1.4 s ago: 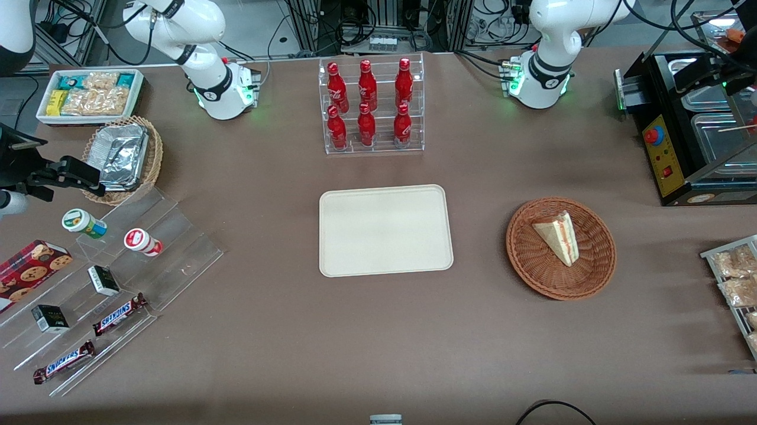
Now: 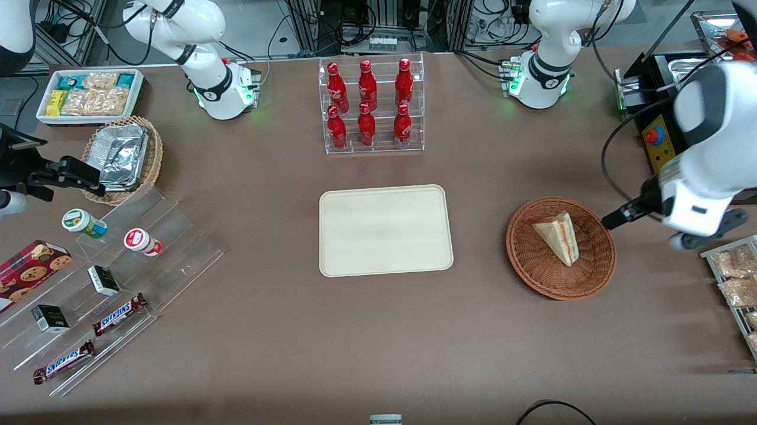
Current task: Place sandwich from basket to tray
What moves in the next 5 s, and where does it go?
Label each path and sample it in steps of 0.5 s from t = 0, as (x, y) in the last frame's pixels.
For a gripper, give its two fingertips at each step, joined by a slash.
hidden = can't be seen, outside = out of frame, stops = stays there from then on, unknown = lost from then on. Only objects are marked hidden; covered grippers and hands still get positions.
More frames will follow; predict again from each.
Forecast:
wrapped triangular sandwich: (558, 236) (558, 236) (558, 236) (558, 236) (560, 237) (563, 236) (544, 215) (465, 221) (410, 231) (389, 233) (386, 231)
gripper: (605, 226)/(638, 208) (561, 240)/(588, 222) (555, 233)/(582, 216) (550, 232)/(575, 216) (554, 230)/(566, 223) (576, 216)/(581, 213) (549, 195)/(555, 193) (456, 200)/(461, 199) (405, 213)/(410, 213) (383, 219)/(388, 218) (382, 216)/(386, 215)

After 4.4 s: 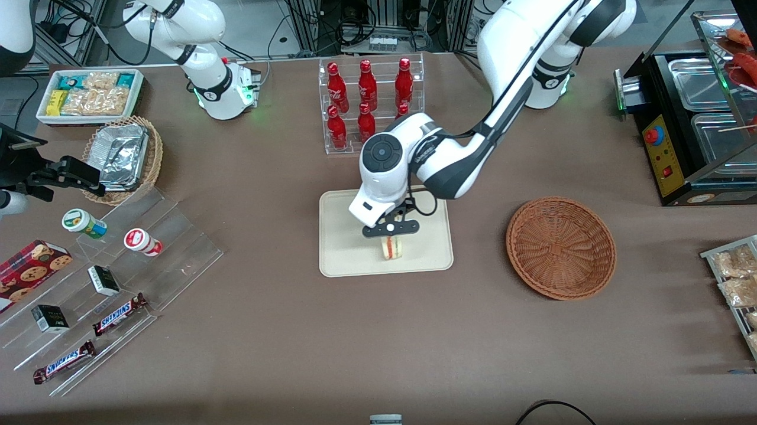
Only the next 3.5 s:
gripper: (387, 218)/(392, 218) (382, 215)/(386, 215) (382, 217)/(386, 216) (377, 218)/(393, 216) (384, 209)/(419, 203) (456, 182)/(497, 165) (555, 159)/(605, 145) (656, 128)/(712, 126)

